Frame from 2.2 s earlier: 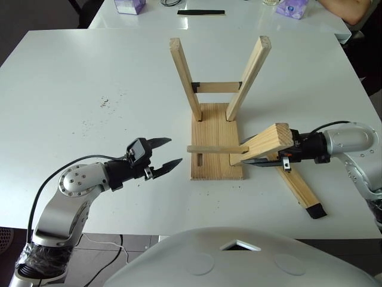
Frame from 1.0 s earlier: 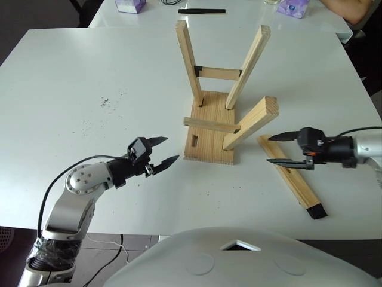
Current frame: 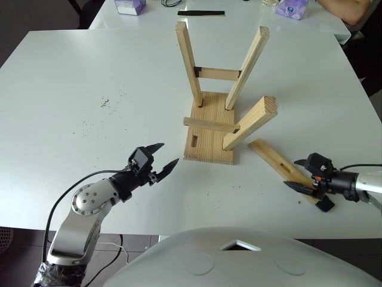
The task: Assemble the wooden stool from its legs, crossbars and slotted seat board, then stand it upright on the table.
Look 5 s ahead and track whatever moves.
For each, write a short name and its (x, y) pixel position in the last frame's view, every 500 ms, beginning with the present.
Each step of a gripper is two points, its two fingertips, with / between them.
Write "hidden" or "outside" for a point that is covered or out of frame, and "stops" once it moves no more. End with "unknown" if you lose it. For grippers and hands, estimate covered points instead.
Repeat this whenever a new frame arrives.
wooden leg with black-taped end: (291, 175) (290, 167) (290, 160) (290, 149) (294, 115) (313, 39) (216, 73) (214, 91) (217, 109) (176, 109) (124, 104)
left gripper: (165, 143)/(179, 158) (165, 141)/(179, 156) (166, 138)/(179, 154) (155, 125)/(170, 140) (127, 69)/(151, 87) (210, 27)/(235, 71) (237, 25)/(257, 92) (235, 64)/(245, 107) (236, 89)/(241, 123) (189, 92)/(195, 120) (131, 90)/(138, 111)
right gripper: (294, 162)/(284, 182) (299, 160)/(290, 179) (304, 158)/(296, 175) (308, 152)/(301, 167) (313, 121)/(301, 136) (325, 48)/(316, 85) (275, 102)/(270, 135) (268, 109)/(264, 142) (257, 114)/(263, 145) (270, 99)/(275, 126) (291, 78)/(291, 102)

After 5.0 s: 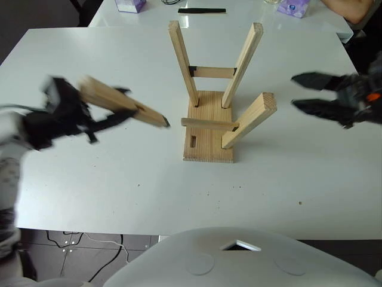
wooden stool assembly: (215, 102) (215, 102) (215, 102) (211, 104) (205, 109) (205, 111) (209, 103) (204, 95) (204, 93) (206, 93) (207, 91)
wooden leg with black-taped end: (124, 104) (147, 113) (162, 123) (161, 131) (158, 137) (162, 137) (170, 127) (170, 118) (172, 115) (175, 114) (178, 111)
left gripper: (131, 90)/(138, 111) (155, 99)/(160, 119) (171, 110)/(175, 130) (171, 120)/(173, 140) (169, 126)/(170, 146) (173, 127)/(173, 146) (180, 117)/(181, 135) (178, 108)/(181, 125) (180, 105)/(183, 121) (183, 105)/(186, 122) (186, 101)/(190, 118)
right gripper: (291, 78)/(291, 102) (281, 90)/(279, 112) (274, 97)/(272, 118) (272, 99)/(271, 120) (271, 101)/(269, 122) (268, 102)/(267, 124) (266, 101)/(260, 123) (258, 91)/(249, 109) (250, 101)/(242, 118) (279, 47)/(263, 68) (246, 2)/(223, 19)

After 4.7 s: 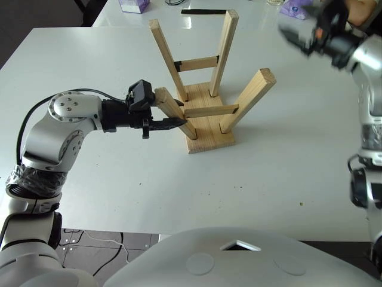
wooden stool assembly: (207, 93) (208, 89) (208, 89) (210, 86) (211, 84) (209, 82) (208, 81) (212, 84) (218, 87) (226, 96) (225, 97)
wooden leg with black-taped end: (175, 114) (180, 109) (181, 109) (185, 107) (187, 104) (185, 102) (186, 100) (194, 102) (204, 106) (217, 119) (219, 121)
left gripper: (184, 105)/(187, 121) (188, 99)/(192, 116) (190, 99)/(195, 115) (192, 96)/(198, 111) (194, 94)/(199, 109) (191, 92)/(197, 107) (193, 90)/(199, 106) (200, 93)/(207, 108) (209, 97)/(217, 112) (205, 115)/(213, 132) (161, 107)/(172, 123)
right gripper: (300, 6)/(278, 27) (210, 0)/(186, 14) (200, 78)/(190, 96) outside outside (299, 28)/(283, 35) (304, 44)/(286, 52) (308, 46)/(290, 51) (267, 50)/(251, 57) (272, 72)/(257, 82) (285, 105)/(276, 120)

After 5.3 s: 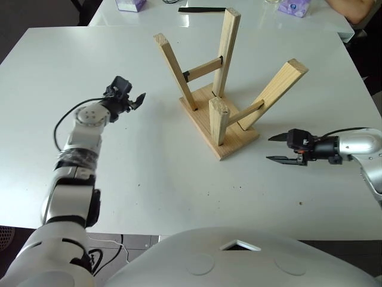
wooden stool assembly: (225, 97) (221, 97) (217, 97) (212, 101) (203, 109) (201, 114) (203, 114) (204, 117) (205, 122) (206, 128) (205, 133)
wooden leg with black-taped end: (219, 121) (200, 116) (181, 110) (165, 112) (154, 124) (152, 133) (154, 134) (157, 130) (161, 121) (165, 112) (166, 109)
left gripper: (130, 85)/(146, 93) (140, 96)/(155, 106) (151, 106)/(164, 119) (154, 116)/(167, 131) (146, 123)/(159, 139) (141, 127)/(155, 146) (139, 128)/(154, 148) (145, 139)/(158, 159) (140, 140)/(151, 162) (135, 141)/(145, 165) (128, 140)/(139, 165)
right gripper: (267, 139)/(266, 157) (262, 130)/(260, 146) (257, 120)/(255, 136) (252, 118)/(249, 132) (247, 125)/(244, 140) (249, 130)/(246, 146) (252, 138)/(250, 154) (250, 144)/(249, 163) (255, 147)/(256, 169) (261, 150)/(263, 174) (266, 146)/(268, 170)

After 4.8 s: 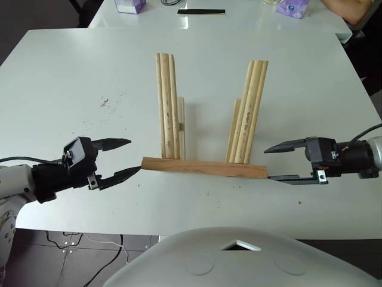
wooden stool assembly: (207, 132) (204, 136) (204, 136) (204, 136) (204, 136) (202, 134) (207, 133) (208, 107) (214, 100) (223, 108) (223, 108)
wooden leg with black-taped end: (168, 106) (164, 114) (164, 114) (164, 114) (164, 114) (163, 112) (167, 109) (163, 78) (170, 86) (187, 126) (187, 126)
left gripper: (131, 141)/(141, 167) (124, 138)/(134, 161) (140, 151)/(145, 174) (147, 157)/(153, 181) (153, 166)/(161, 191) (162, 171)/(168, 190) (167, 170)/(171, 182) (166, 151)/(171, 161) (163, 141)/(168, 151) (159, 142)/(163, 150) (180, 152)/(184, 161)
right gripper: (264, 152)/(267, 178) (270, 137)/(269, 159) (275, 144)/(275, 161) (264, 151)/(262, 170) (255, 156)/(251, 177) (245, 156)/(242, 173) (244, 164)/(242, 175) (251, 146)/(249, 155) (256, 137)/(255, 147) (257, 138)/(259, 149) (260, 140)/(259, 150)

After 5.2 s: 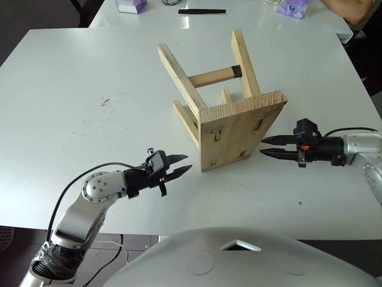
wooden stool assembly: (223, 108) (216, 109) (205, 112) (195, 112) (195, 112) (190, 114) (184, 74) (189, 57) (219, 50) (223, 59) (224, 61)
wooden leg with black-taped end: (187, 126) (183, 125) (177, 128) (170, 127) (170, 127) (171, 127) (178, 96) (185, 87) (197, 89) (194, 95) (194, 97)
left gripper: (189, 156)/(193, 165) (180, 159)/(184, 167) (174, 152)/(177, 160) (169, 149)/(173, 159) (168, 147)/(172, 157) (164, 146)/(169, 156) (116, 121)/(125, 124) (120, 118)/(128, 122) (147, 123)/(154, 127) (135, 115)/(143, 118) (132, 106)/(140, 108)
right gripper: (261, 141)/(259, 151) (250, 139)/(246, 149) (240, 144)/(236, 156) (230, 141)/(226, 154) (227, 138)/(220, 157) (220, 142)/(213, 156) (209, 88)/(204, 98) (211, 43)/(207, 46) (255, 15)/(254, 9) (281, 24)/(280, 17) (308, 10)/(306, 3)

